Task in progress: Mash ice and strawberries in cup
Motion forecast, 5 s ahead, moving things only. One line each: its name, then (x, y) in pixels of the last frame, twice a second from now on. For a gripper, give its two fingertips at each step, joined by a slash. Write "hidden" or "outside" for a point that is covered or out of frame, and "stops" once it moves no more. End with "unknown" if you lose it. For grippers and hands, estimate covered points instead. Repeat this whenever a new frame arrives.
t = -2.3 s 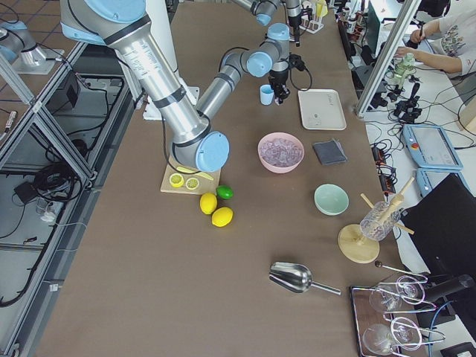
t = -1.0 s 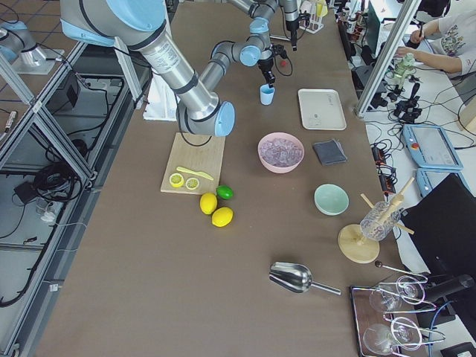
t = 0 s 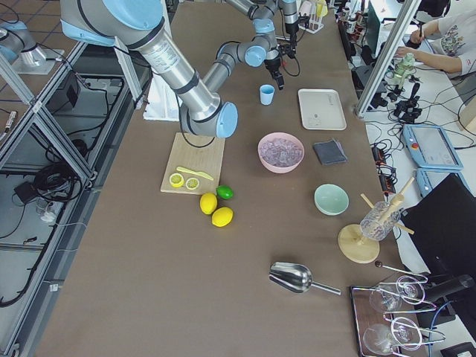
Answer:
robot's left gripper: (294, 46)/(293, 54) (288, 57)/(285, 65) (283, 59)/(281, 68) (283, 59)/(281, 67) (284, 61)/(283, 65) (285, 61)/(284, 64) (290, 57)/(290, 60) (281, 68)/(280, 71) (271, 83)/(270, 86) (268, 86)/(268, 89) (267, 82)/(266, 88)
robot's right gripper: (274, 80)/(279, 89) (299, 97)/(309, 109) (313, 148)/(330, 164) (300, 184)/(321, 203) (293, 188)/(314, 206) (296, 184)/(317, 202) (292, 190)/(313, 208) (284, 199)/(303, 218) (272, 215)/(291, 235) (267, 216)/(287, 237) (264, 218)/(283, 239)

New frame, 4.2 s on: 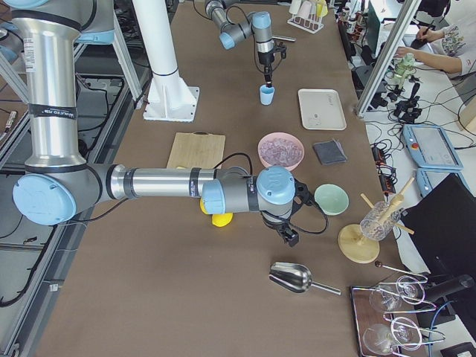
steel muddler with black tip: (280, 38) (280, 38) (280, 38) (280, 38) (280, 38) (280, 38) (280, 38) (280, 38) (282, 38) (294, 37) (305, 36)
robot's left gripper: (270, 85)/(269, 88) (268, 86)/(267, 89) (270, 74)/(270, 82) (287, 44)/(285, 52) (288, 27)/(286, 35) (287, 28)/(285, 36) (285, 31)/(282, 39) (282, 35)/(279, 42) (280, 38)/(279, 42) (287, 37)/(286, 39) (309, 34)/(309, 36)
robot's right gripper: (268, 219)/(287, 240) (266, 216)/(285, 237) (264, 219)/(283, 240) (266, 216)/(285, 236) (267, 206)/(287, 225) (267, 197)/(288, 214) (265, 190)/(286, 206) (265, 191)/(286, 207) (263, 192)/(284, 209) stops

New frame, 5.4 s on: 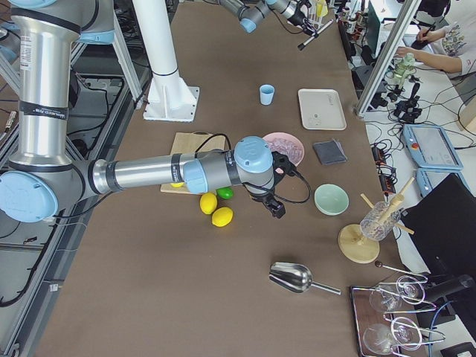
steel muddler with black tip: (315, 35) (299, 47) (286, 58) (279, 66) (274, 72) (273, 76) (275, 78) stops
robot's left gripper: (316, 35)/(316, 37) (301, 47)/(301, 50) (287, 56)/(287, 59) (280, 64)/(279, 67) (275, 72)/(275, 75) (275, 75)/(274, 79) (278, 75)/(277, 78) (280, 78)/(279, 81) (280, 74)/(279, 77) (280, 75)/(280, 78) (279, 80)/(279, 83)
robot's right gripper: (256, 196)/(275, 214) (254, 198)/(272, 217) (255, 197)/(272, 217) (252, 199)/(269, 219) (246, 200)/(263, 220) (242, 199)/(258, 220) stops

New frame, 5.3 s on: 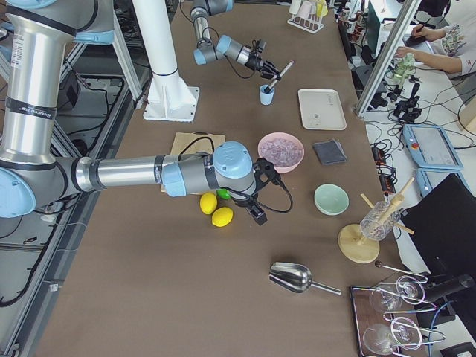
steel muddler with black tip: (280, 77) (289, 59) (298, 40) (294, 38) (286, 40) (280, 41) stops
robot's left gripper: (281, 77)/(280, 80) (297, 60)/(297, 62) (303, 44)/(303, 46) (288, 35)/(287, 37) (281, 35)/(280, 38) (278, 33)/(277, 39) (277, 9)/(277, 13) outside outside outside outside
robot's right gripper: (242, 199)/(259, 219) (243, 199)/(259, 220) (244, 199)/(261, 219) (248, 199)/(265, 219) (251, 199)/(269, 219) (251, 206)/(268, 227) (249, 211)/(265, 233) (248, 215)/(264, 237) (247, 217)/(261, 240) (245, 220)/(258, 244) (247, 219)/(258, 244)

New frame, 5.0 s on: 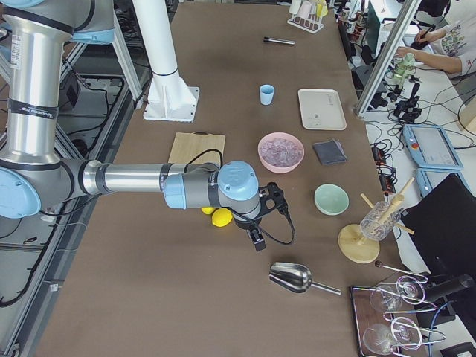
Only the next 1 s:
robot's right gripper: (247, 219)/(258, 244) (254, 212)/(265, 238) (267, 201)/(279, 226)

